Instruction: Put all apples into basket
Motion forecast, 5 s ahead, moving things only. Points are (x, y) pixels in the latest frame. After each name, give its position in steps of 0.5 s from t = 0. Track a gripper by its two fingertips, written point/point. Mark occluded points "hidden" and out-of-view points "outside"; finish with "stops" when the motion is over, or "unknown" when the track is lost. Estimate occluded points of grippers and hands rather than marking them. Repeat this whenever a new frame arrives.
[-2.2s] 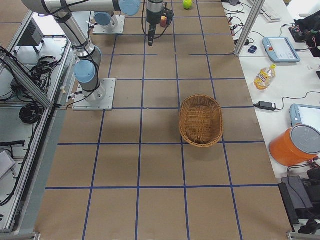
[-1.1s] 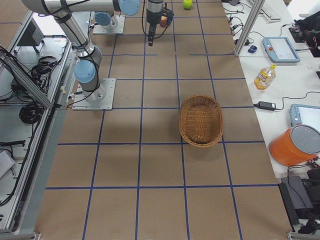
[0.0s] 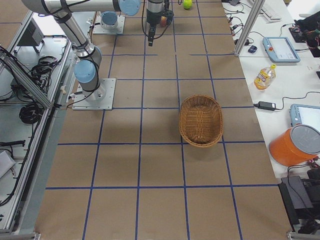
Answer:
red-yellow apple: (163, 22) (164, 21) (164, 20) (167, 26) (174, 37) (180, 48) (181, 51) stops
robot's left gripper: (165, 11)/(166, 15) (164, 18)/(164, 23) (164, 20)/(164, 24) (168, 23)/(169, 27) (176, 35)/(177, 40) (180, 48)/(182, 53) (181, 45)/(184, 50) (183, 20)/(184, 25) outside/(175, 3) outside outside/(161, 0)
robot's right gripper: (153, 37)/(150, 46) (153, 37)/(150, 46) (153, 37)/(150, 46) (152, 37)/(150, 46) (152, 37)/(150, 46) (152, 37)/(150, 47) (150, 39)/(148, 48) (158, 39)/(156, 49) (172, 38)/(172, 48) (181, 36)/(181, 45) (181, 39)/(180, 47)

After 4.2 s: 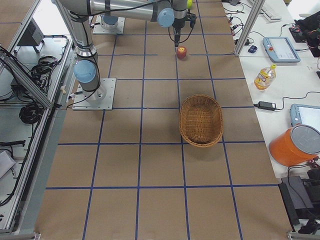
red-yellow apple: (181, 53) (181, 53) (181, 53) (181, 53) (181, 53) (183, 51) (186, 48) (189, 53) (192, 75) (195, 98) (199, 116)
dark red apple: hidden hidden hidden (158, 4) (158, 4) (158, 4) (159, 3) (162, 6) (170, 18) (177, 30) (183, 40)
robot's left gripper: outside outside outside/(160, 1) (159, 0)/(158, 4) (158, 3)/(157, 7) (158, 4)/(157, 8) (159, 2)/(158, 7) outside/(162, 4) (175, 6)/(174, 11) (181, 25)/(182, 31) (182, 38)/(184, 44)
robot's right gripper: (177, 37)/(176, 47) (181, 36)/(180, 44) (181, 41)/(180, 49) (181, 44)/(180, 51) (181, 46)/(180, 53) (182, 48)/(181, 56) (184, 45)/(183, 52) (190, 46)/(189, 53) (195, 66)/(197, 76) (196, 91)/(200, 102) (197, 113)/(203, 124)

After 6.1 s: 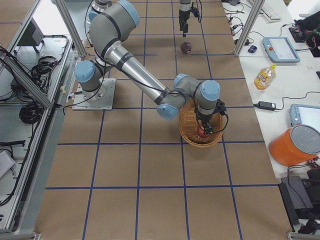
dark red apple: (186, 47) (186, 48) (187, 48) (187, 48) (187, 48) (187, 48) (187, 48) (188, 48) (190, 49) (196, 54) (199, 68)
green apple: hidden hidden hidden hidden hidden hidden (187, 2) (188, 2) (191, 8) hidden hidden
robot's left gripper: (182, 30)/(184, 36) (183, 2)/(184, 8) outside outside/(186, 0) outside/(187, 3) (187, 2)/(187, 6) outside/(187, 3) outside/(189, 3) (190, 7)/(191, 12) (187, 12)/(188, 16) (184, 26)/(185, 32)
robot's right gripper: (198, 120)/(205, 133) (201, 87)/(204, 99) (197, 52)/(197, 62) (188, 40)/(188, 49) (185, 38)/(186, 48) (186, 39)/(188, 49) (187, 41)/(188, 50) (188, 43)/(189, 52) (189, 43)/(190, 52) (195, 44)/(195, 54) (199, 68)/(202, 79)

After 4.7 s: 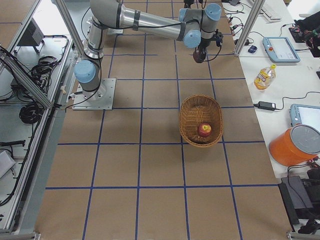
dark red apple: (199, 56) (198, 79) (198, 102) (197, 120) (196, 123) (196, 125) stops
robot's left gripper: (185, 18)/(186, 22) (182, 34)/(183, 40) (179, 44)/(180, 50) (180, 41)/(182, 47) (184, 16)/(185, 21) outside outside stops
robot's right gripper: (199, 52)/(200, 63) (198, 83)/(201, 94) (197, 109)/(200, 121) (196, 115)/(199, 127) (193, 113)/(196, 126) (193, 103)/(196, 116) (197, 67)/(199, 78) (192, 43)/(192, 53) (187, 40)/(186, 49) (184, 43)/(183, 51) (181, 44)/(180, 53)

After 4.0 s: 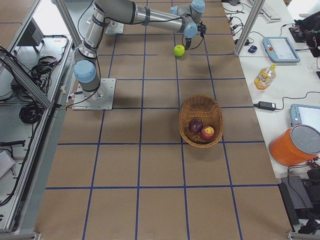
green apple: (179, 50) (179, 50) (179, 50) (179, 50) (180, 49) (187, 60) (194, 74) (197, 86) (198, 98) (198, 109) (198, 109)
robot's right gripper: (187, 40)/(186, 49) (184, 43)/(183, 52) (181, 44)/(180, 53) (179, 46)/(178, 54) (180, 45)/(179, 53) (185, 43)/(183, 51) (196, 62)/(194, 71) (197, 86)/(197, 97) (198, 100)/(199, 112) (197, 103)/(198, 115) (198, 99)/(199, 111)

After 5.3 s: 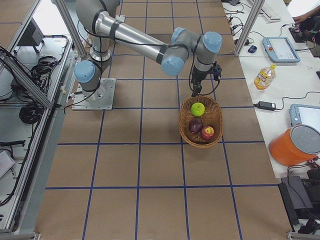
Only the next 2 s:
robot's right gripper: (192, 83)/(193, 96) (174, 49)/(173, 60) (159, 30)/(156, 40) (154, 27)/(152, 37) (155, 32)/(153, 42)

